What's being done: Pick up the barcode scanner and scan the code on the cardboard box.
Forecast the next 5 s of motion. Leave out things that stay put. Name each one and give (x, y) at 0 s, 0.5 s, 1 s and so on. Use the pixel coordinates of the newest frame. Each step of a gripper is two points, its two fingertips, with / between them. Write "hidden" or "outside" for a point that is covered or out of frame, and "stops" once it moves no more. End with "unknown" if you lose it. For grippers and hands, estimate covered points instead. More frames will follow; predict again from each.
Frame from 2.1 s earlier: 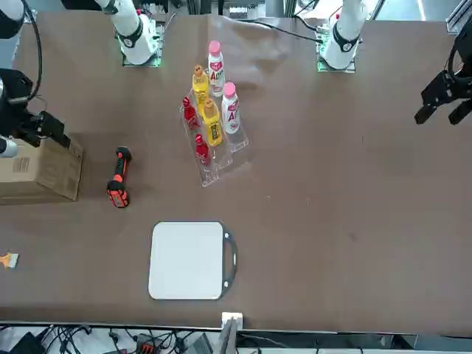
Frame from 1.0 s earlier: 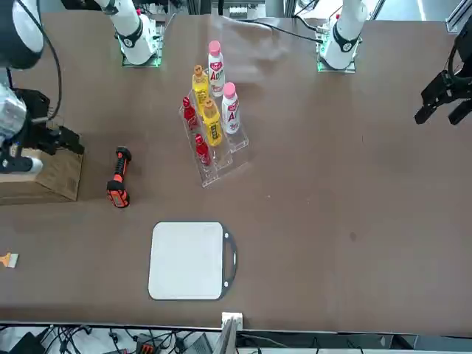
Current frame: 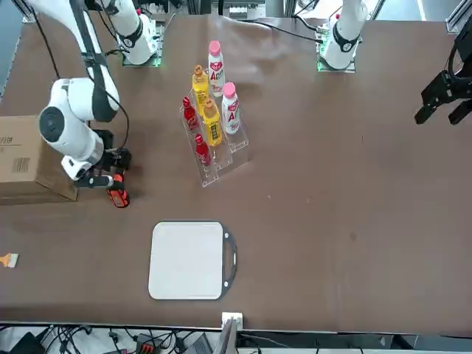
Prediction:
orange and black barcode scanner: (119, 178) (119, 178) (119, 178) (119, 178) (119, 178) (118, 178) (108, 175) (82, 162) (39, 132) (8, 119) (8, 131)
left gripper: (128, 167)/(108, 170) (128, 176)/(109, 176) (131, 179)/(113, 178) (131, 179)/(113, 178) (129, 178)/(114, 177) (125, 178)/(115, 177) (117, 176)/(105, 174) (93, 163)/(80, 162) (54, 135)/(36, 133) (22, 123)/(3, 121) (21, 134)/(3, 131)

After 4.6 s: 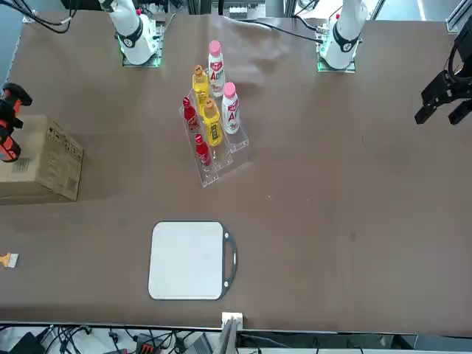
orange and black barcode scanner: (7, 122) (8, 134) (9, 139) (11, 139) (14, 139) (32, 143) (73, 154) (111, 167) (121, 169) (128, 170) (128, 171)
left gripper: (21, 126)/(2, 124) (21, 136)/(3, 134) (22, 141)/(4, 138) (25, 140)/(7, 137) (27, 140)/(9, 138) (45, 145)/(28, 142) (85, 156)/(71, 153) (121, 169)/(109, 166) (129, 170)/(118, 168) (137, 171)/(126, 168) (138, 171)/(124, 169)

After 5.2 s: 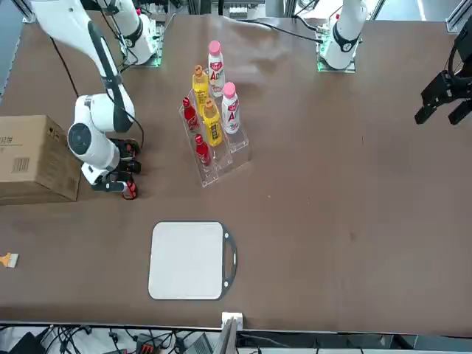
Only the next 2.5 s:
left gripper: (139, 172)/(122, 170) (115, 168)/(91, 167) (84, 149)/(57, 145) (70, 141)/(41, 136) (73, 145)/(46, 140) (75, 146)/(48, 141)

